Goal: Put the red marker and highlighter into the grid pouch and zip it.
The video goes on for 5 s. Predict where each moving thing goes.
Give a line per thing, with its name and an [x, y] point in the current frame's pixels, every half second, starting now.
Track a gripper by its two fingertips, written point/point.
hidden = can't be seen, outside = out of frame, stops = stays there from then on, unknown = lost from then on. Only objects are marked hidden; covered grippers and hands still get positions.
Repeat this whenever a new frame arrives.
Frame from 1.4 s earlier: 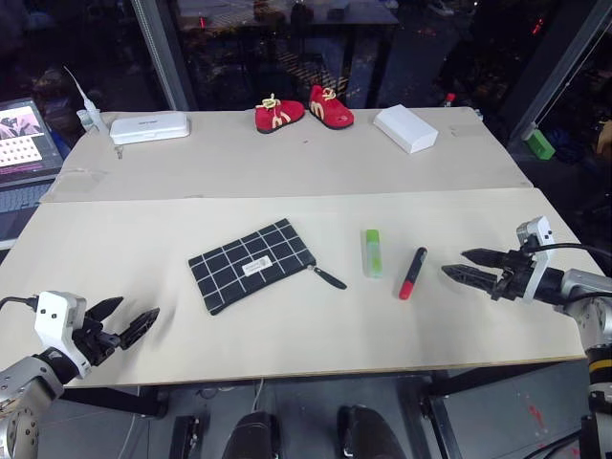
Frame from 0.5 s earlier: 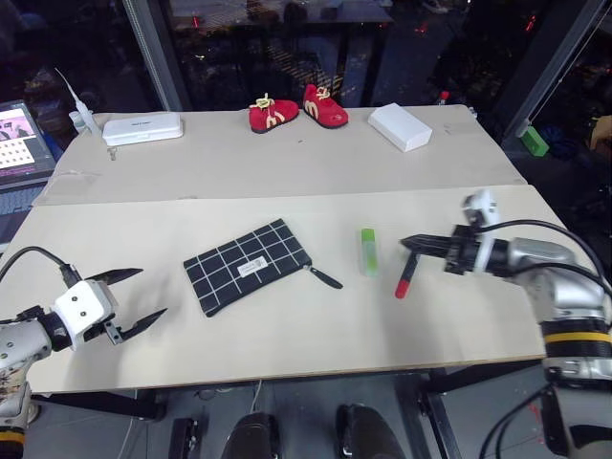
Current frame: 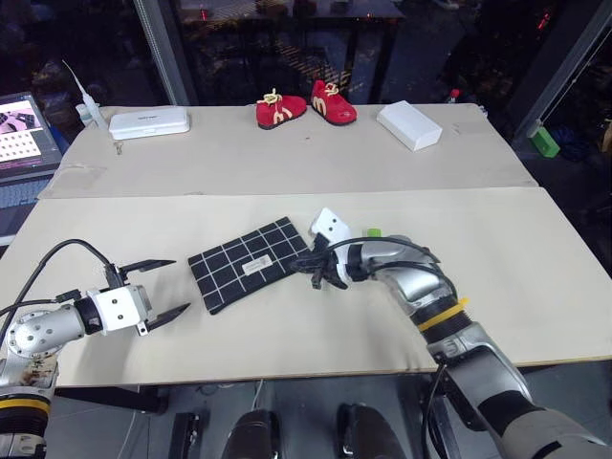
black grid pouch: [251, 265] [250, 266] [248, 266] [247, 267] [247, 267] [246, 266] [248, 261] [256, 244] [261, 241] [265, 241] [269, 241]
left gripper: [176, 261]/[190, 303] [184, 268]/[198, 311] [193, 276]/[206, 319] [203, 281]/[216, 324] [227, 266]/[238, 308] [235, 271]/[247, 299] [246, 280]/[249, 288] [252, 258]/[253, 263] [256, 251]/[257, 256] stops
right gripper: [295, 258]/[288, 267] [295, 255]/[290, 264] [295, 252]/[293, 261] [295, 251]/[295, 259] [295, 250]/[295, 258] [295, 249]/[295, 257] [299, 245]/[296, 253] [339, 202]/[322, 217] [342, 213]/[320, 228] [332, 224]/[316, 234] [322, 230]/[314, 236]

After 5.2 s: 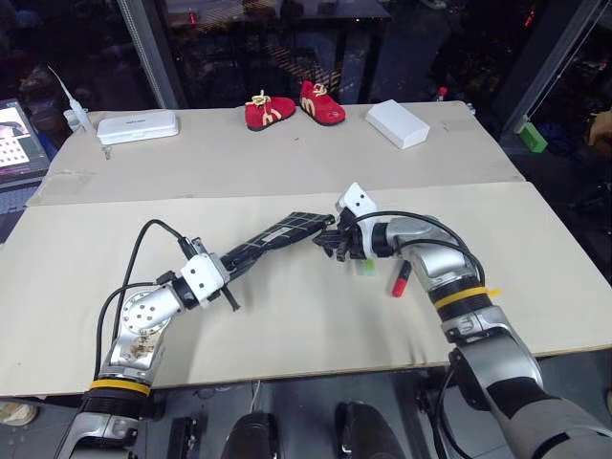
black grid pouch: [273, 242] [278, 242] [283, 242] [284, 245] [286, 246] stops
red and black marker: [412, 273] hidden hidden [412, 273] [409, 273] [404, 272] [404, 268] [388, 237] [360, 234] [355, 236] [318, 245]
right gripper: [318, 235]/[312, 240] [291, 250]/[285, 256] [291, 256]/[281, 265] [392, 225]/[366, 239] [418, 248]/[390, 257] [409, 264]/[388, 267] [404, 276]/[395, 282] [393, 247]/[387, 254] [364, 232]/[365, 240] [355, 233]/[357, 241] [316, 240]/[318, 249]

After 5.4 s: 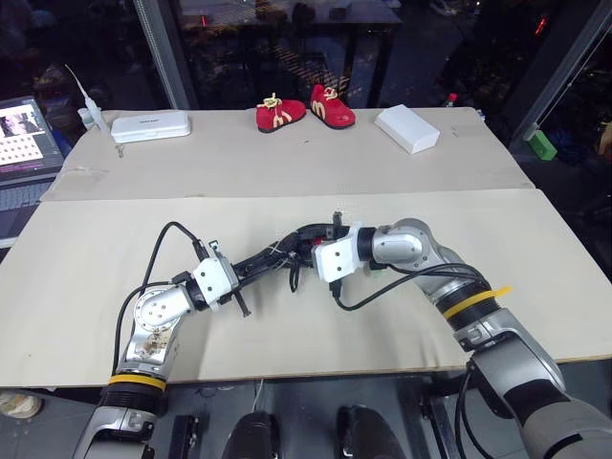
red and black marker: [295, 251] hidden hidden [282, 253] [281, 253] [281, 253] [284, 252] [288, 250] [290, 249] [291, 249] hidden
green highlighter: [373, 253] [373, 253] [373, 253] [361, 251] [383, 180] [360, 218] [334, 240] [309, 248] [287, 255] [289, 256] hidden
right gripper: [292, 246]/[294, 256] [379, 203]/[365, 221] [379, 227]/[367, 247] [366, 251]/[359, 261] [397, 194]/[385, 201] [374, 214]/[370, 230] [358, 216]/[356, 241] [348, 202]/[346, 237] [359, 188]/[351, 229] [331, 250]/[315, 276] [300, 261]/[290, 275]

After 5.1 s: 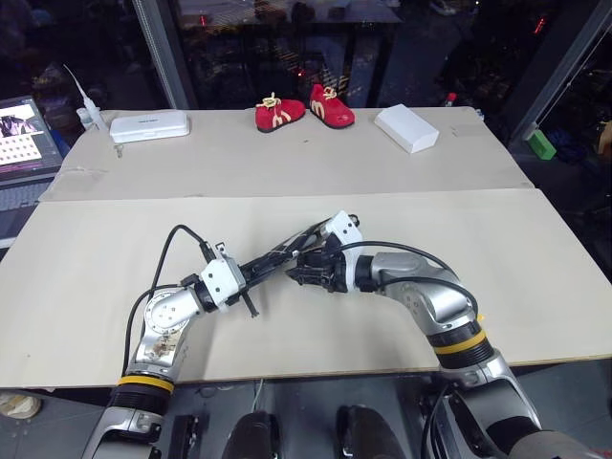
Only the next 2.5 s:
black grid pouch: [297, 247] [298, 248] [300, 249] [304, 251] [325, 259] [319, 273]
left gripper: [278, 256]/[280, 261] [278, 258]/[280, 263] [278, 260]/[280, 265] [284, 260]/[285, 266] [305, 254]/[305, 269] [285, 235]/[299, 266]
right gripper: [294, 261]/[285, 273] [320, 253]/[314, 261] [351, 242]/[346, 249] [370, 252]/[356, 272] [428, 264]/[415, 288] [424, 265]/[407, 288]

